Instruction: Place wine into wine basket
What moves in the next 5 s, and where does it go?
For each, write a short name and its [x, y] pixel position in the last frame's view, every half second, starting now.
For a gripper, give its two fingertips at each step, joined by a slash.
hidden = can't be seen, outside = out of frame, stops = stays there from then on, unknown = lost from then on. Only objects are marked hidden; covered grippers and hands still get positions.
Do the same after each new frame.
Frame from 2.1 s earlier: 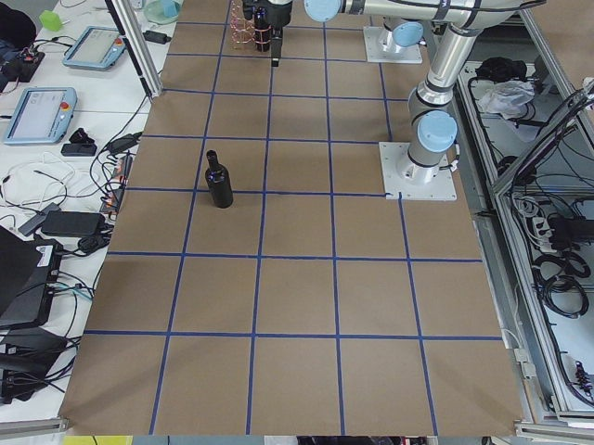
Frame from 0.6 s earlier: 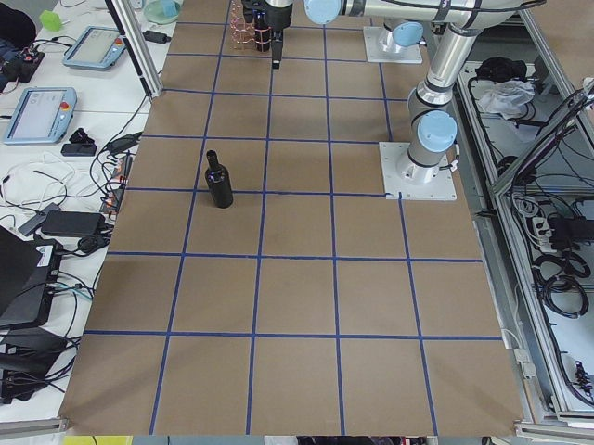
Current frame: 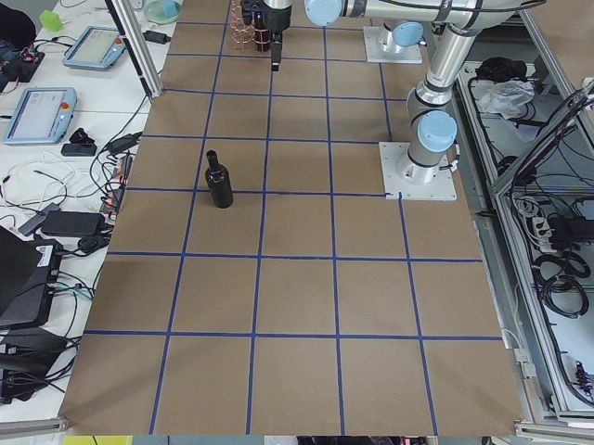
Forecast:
robot's left gripper: [275, 71]/[275, 52] [259, 96]/[260, 76] [237, 131]/[243, 108] [215, 155]/[223, 132] [206, 167]/[214, 143] [202, 167]/[210, 145] [203, 169]/[211, 148] [205, 170]/[211, 152] [208, 169]/[213, 155] [212, 169]/[215, 161] [213, 168]/[215, 161]

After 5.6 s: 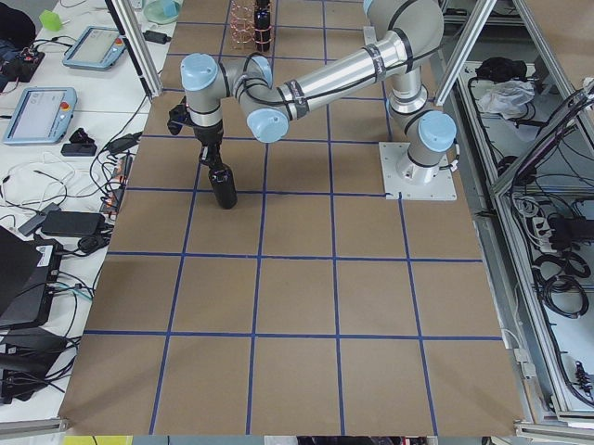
dark wine bottle: [221, 182] [239, 152] [258, 122] [276, 92] [283, 86] [289, 83] [294, 81] stops
robot's left gripper: [214, 167]/[217, 159] [219, 140]/[221, 132] [242, 97]/[244, 91] [271, 73]/[273, 67] [286, 65]/[288, 59] [289, 64]/[291, 59] [289, 65]/[291, 59] [287, 64]/[291, 51] [268, 64]/[271, 46] [250, 85]/[248, 65] [253, 108]/[252, 89]
robot's right gripper: outside outside outside outside outside outside outside outside outside outside [294, 9]/outside

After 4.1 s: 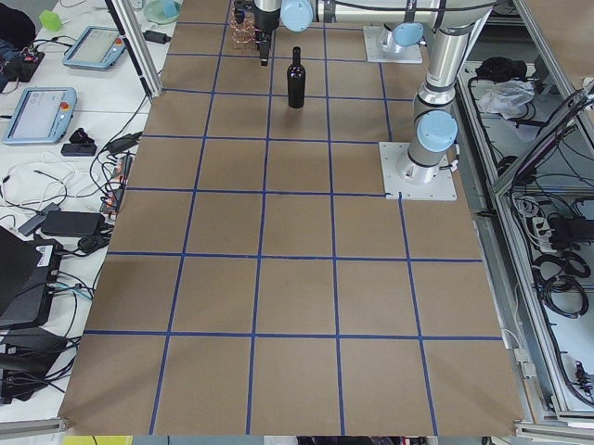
dark wine bottle: [297, 81] [297, 81] [297, 81] [297, 81] [297, 81] [297, 81] [297, 81] [296, 79] [294, 76] [294, 61] [295, 25]
robot's left gripper: [264, 66]/[266, 48] [249, 90]/[247, 70] [254, 109]/[253, 90] [261, 109]/[261, 90] [266, 109]/[265, 90] [269, 110]/[268, 91] [270, 110]/[268, 91] [270, 109]/[269, 90] [271, 109]/[270, 90] [271, 108]/[271, 89] [271, 97]/[271, 77]
robot's right gripper: outside outside [296, 13]/outside [299, 40]/[301, 26] [297, 57]/[298, 41] [298, 65]/[298, 49] [298, 65]/[298, 52] [298, 65]/[298, 56] [298, 63]/[298, 58] [292, 43]/[293, 38] outside

